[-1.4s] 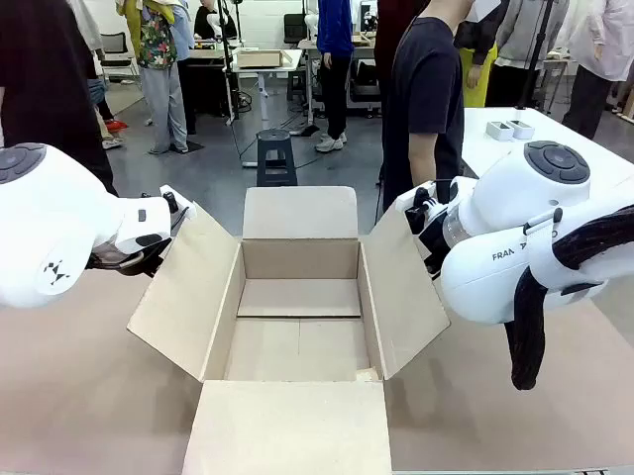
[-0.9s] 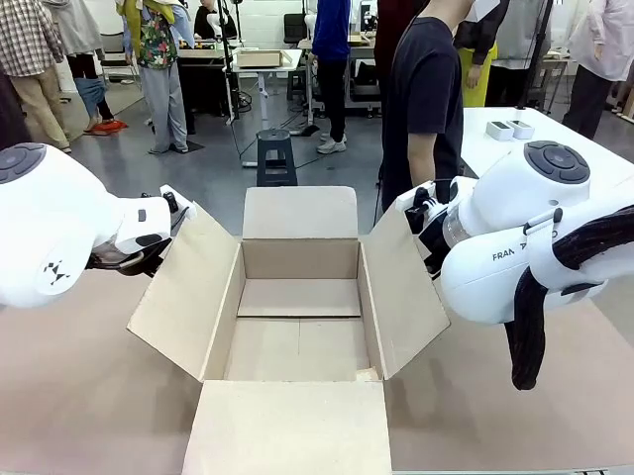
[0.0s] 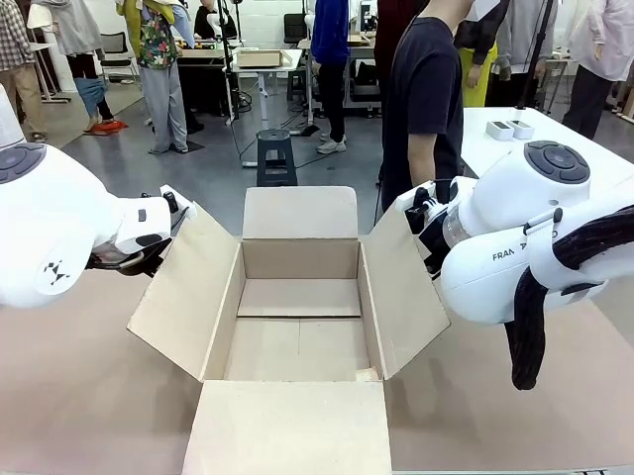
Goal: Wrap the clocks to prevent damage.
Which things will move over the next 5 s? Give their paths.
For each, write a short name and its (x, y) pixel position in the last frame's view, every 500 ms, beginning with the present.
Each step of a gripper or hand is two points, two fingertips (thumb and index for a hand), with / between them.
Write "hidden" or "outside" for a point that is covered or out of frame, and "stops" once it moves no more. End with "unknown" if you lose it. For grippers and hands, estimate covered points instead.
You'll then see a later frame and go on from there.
small white clock: (499, 131) hidden hidden hidden hidden hidden (542, 159) stops
small white clock: (520, 129) hidden hidden hidden hidden hidden (562, 161) hidden (564, 160) stops
hand on the left: outside outside outside outside outside outside (587, 158)/(590, 169) (618, 170)/(619, 180) (632, 177)/(632, 187) (609, 180)/(610, 189) (567, 183)/(571, 192)
robot's left gripper: (191, 293)/(159, 272) (180, 256)/(148, 235) (156, 191)/(121, 171) (152, 186)/(117, 166) (149, 191)/(120, 175) (139, 173)/(113, 160) (125, 127)/(122, 111) (95, 113)/(121, 110) (86, 121)/(115, 121) (74, 138)/(104, 134) (86, 141)/(107, 138)
robot's right gripper: (437, 268)/(405, 290) (466, 220)/(429, 243) (507, 146)/(461, 174) (510, 146)/(463, 174) (518, 160)/(472, 181) (533, 134)/(485, 150) (517, 92)/(486, 93) (505, 117)/(502, 106) (511, 115)/(513, 108) (545, 134)/(575, 137) (540, 139)/(551, 141)

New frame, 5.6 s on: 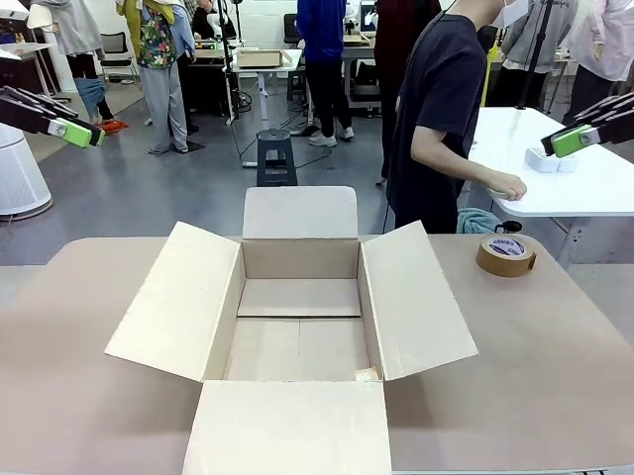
bubble wrap: (543, 165) (543, 162) (546, 162) (545, 162) (550, 161) (553, 157) (553, 155) (553, 156) (553, 157) hidden hidden
hand on the left: (517, 186)/(523, 195) (553, 170)/(556, 179) (574, 169)/(580, 179) (558, 166)/(565, 179) (565, 159)/(575, 167) (559, 140)/(568, 145) (572, 138)/(581, 143) (569, 145)/(581, 149) (580, 149)/(594, 154) outside outside
hand on the right: outside (495, 139)/(502, 136) (531, 145)/(543, 138) (545, 151)/(561, 145) (550, 153)/(565, 151) (544, 150)/(557, 147) outside outside (584, 146)/(598, 145) outside outside
robot's left gripper: (89, 140)/(102, 138) (96, 141)/(96, 141) (94, 149)/(94, 149) (101, 148)/(101, 148) (174, 174)/(174, 174) (188, 227)/(188, 227) (188, 226)/(188, 226) (186, 247)/(186, 247) (190, 273)/(190, 273) (184, 283)/(183, 283) (182, 293)/(182, 293)
robot's right gripper: (549, 148)/(549, 149) (547, 151)/(548, 151) (552, 155)/(552, 155) (538, 152)/(538, 152) (417, 177)/(417, 177) (414, 219)/(413, 219) (412, 216)/(411, 216) (407, 249)/(406, 249) (409, 272)/(409, 272) (413, 290)/(412, 290) (422, 305)/(421, 305)

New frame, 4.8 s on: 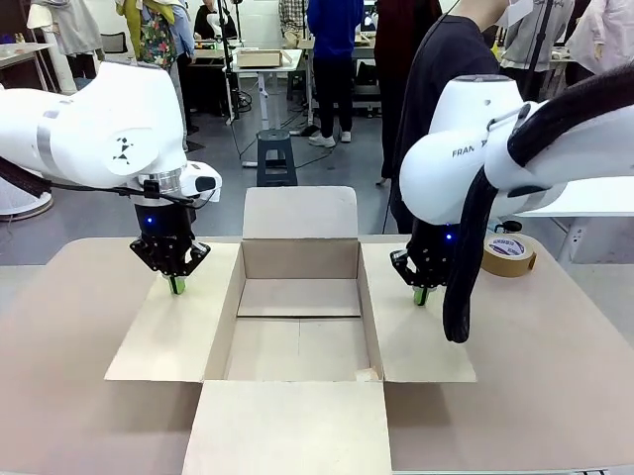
bubble wrap: hidden hidden hidden hidden hidden hidden hidden hidden (388, 174) (352, 222) (317, 271)
hand on the left: outside outside outside outside outside outside outside outside (361, 160)/(362, 174) (331, 201)/(321, 220) (301, 242)/(280, 266)
hand on the right: outside outside outside outside outside outside outside outside (380, 154)/(403, 164) (355, 195)/(379, 213) (330, 235)/(355, 262)
robot's left gripper: (180, 289)/(180, 289) (188, 303)/(188, 303) (191, 310)/(191, 310) stops
robot's right gripper: (420, 301)/(419, 301) (421, 311)/(420, 311) (421, 316)/(420, 316) stops

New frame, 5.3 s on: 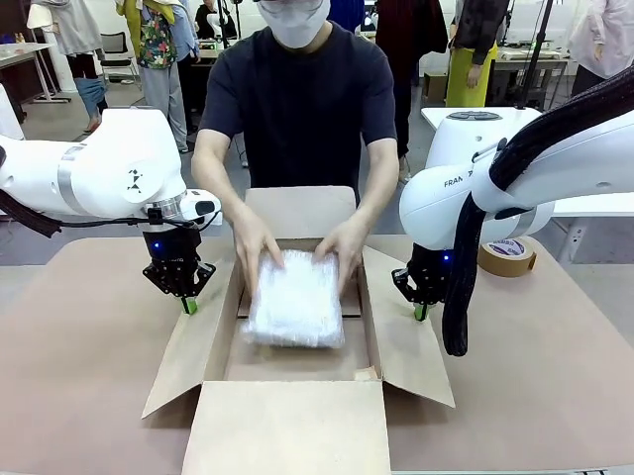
hand on the left: (282, 266)/(256, 294) (280, 272)/(260, 301) (252, 230)/(248, 241) (244, 234)/(240, 244) (245, 234)/(241, 244) (260, 228)/(255, 242) (251, 231)/(247, 245) (252, 225)/(249, 238) (271, 217)/(264, 238) (225, 328)/(205, 374) (204, 309)/(228, 362)
hand on the right: (315, 259)/(341, 291) (317, 268)/(341, 299) (383, 233)/(393, 240) (361, 237)/(367, 246) (361, 237)/(367, 246) (368, 235)/(373, 244) (347, 207)/(344, 210) (325, 197)/(318, 198) (303, 243)/(310, 259) (302, 241)/(315, 263) (302, 250)/(319, 271)
robot's left gripper: (192, 310)/(191, 310) (191, 310)/(191, 310) (191, 310)/(191, 310) (178, 292)/(178, 292) (81, 255)/(81, 255) (68, 252)/(68, 252) (42, 254)/(43, 254) (53, 248)/(53, 248) (58, 252)/(58, 252) stops
robot's right gripper: (420, 316)/(420, 316) (420, 316)/(420, 316) (420, 316)/(420, 316) (460, 307)/(460, 308) (552, 249)/(551, 249) (563, 247)/(563, 248) (583, 231)/(583, 232) (569, 251)/(569, 251) (566, 263)/(566, 263) stops

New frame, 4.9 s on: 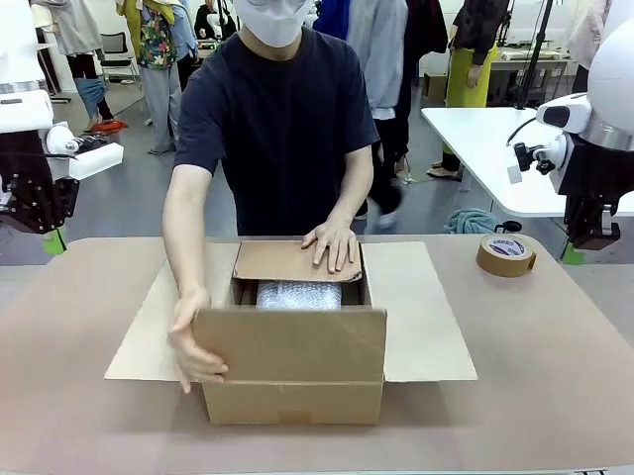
hand on the left: (198, 311)/(227, 368) (225, 304)/(231, 339) (246, 268)/(239, 284) (252, 223)/(246, 231) (249, 231)/(243, 240) (246, 239)/(241, 249) (246, 244)/(241, 255) (250, 244)/(245, 255) (254, 244)/(249, 256) stops
hand on the right: (302, 244)/(316, 264) (303, 272)/(331, 300) (307, 290)/(341, 323) (310, 293)/(341, 324) stops
robot's left gripper: (58, 252)/(58, 252) (58, 252)/(58, 252) (58, 252)/(58, 252) (58, 252)/(58, 252) (58, 260)/(59, 260) (62, 282)/(62, 281) (61, 283)/(61, 283) (79, 295)/(80, 295) (122, 322)/(122, 322) (156, 311)/(156, 311) (166, 302)/(166, 302)

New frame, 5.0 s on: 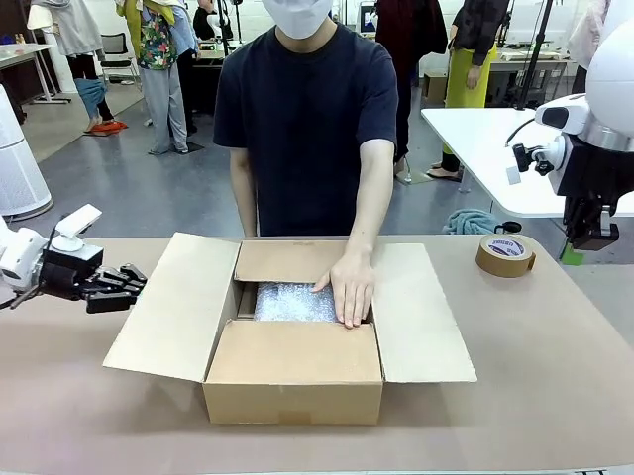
robot's left gripper: (166, 302)/(166, 302) (205, 281)/(205, 281) (229, 284)/(229, 284) (238, 291)/(238, 291) stops
robot's right gripper: (570, 262)/(570, 262) (570, 262)/(570, 262) (570, 262)/(570, 262) (570, 262)/(570, 262) (570, 262)/(570, 262) (570, 262)/(570, 262) (570, 262)/(570, 262) (570, 262)/(570, 262) (570, 261)/(570, 261) (545, 262)/(545, 262) (518, 286)/(518, 287)

